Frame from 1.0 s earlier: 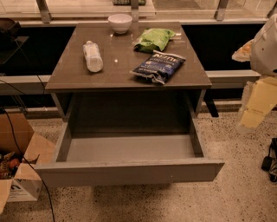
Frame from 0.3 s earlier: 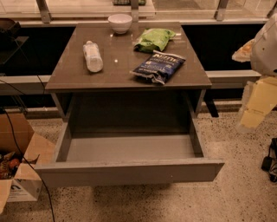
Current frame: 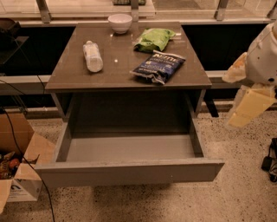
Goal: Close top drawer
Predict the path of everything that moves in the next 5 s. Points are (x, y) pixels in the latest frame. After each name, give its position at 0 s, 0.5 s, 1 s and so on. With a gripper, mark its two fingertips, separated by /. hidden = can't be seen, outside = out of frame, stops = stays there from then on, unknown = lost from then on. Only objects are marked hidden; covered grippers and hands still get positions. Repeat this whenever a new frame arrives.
gray top drawer: (129, 140) (129, 140) (129, 140) (129, 140) (129, 140) (129, 139) (129, 136) (129, 133) (129, 131) (130, 127) (129, 124)
robot gripper with yellow fingers: (224, 79)/(231, 127) (205, 127)/(210, 144) (195, 151)/(199, 157) (190, 162)/(193, 168) (182, 174)/(185, 180) (172, 180)/(175, 186) (171, 182)/(173, 187) (170, 178)/(172, 183) (169, 171)/(171, 176) (168, 164)/(171, 168) (168, 157)/(171, 161)

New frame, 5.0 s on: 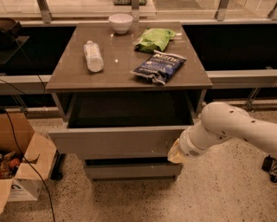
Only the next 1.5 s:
gray top drawer: (129, 124) (128, 121) (128, 118) (128, 116)
robot gripper with yellow fingers: (168, 157)/(171, 161) (168, 146)/(170, 151) (169, 134)/(171, 138) (170, 126)/(172, 130)

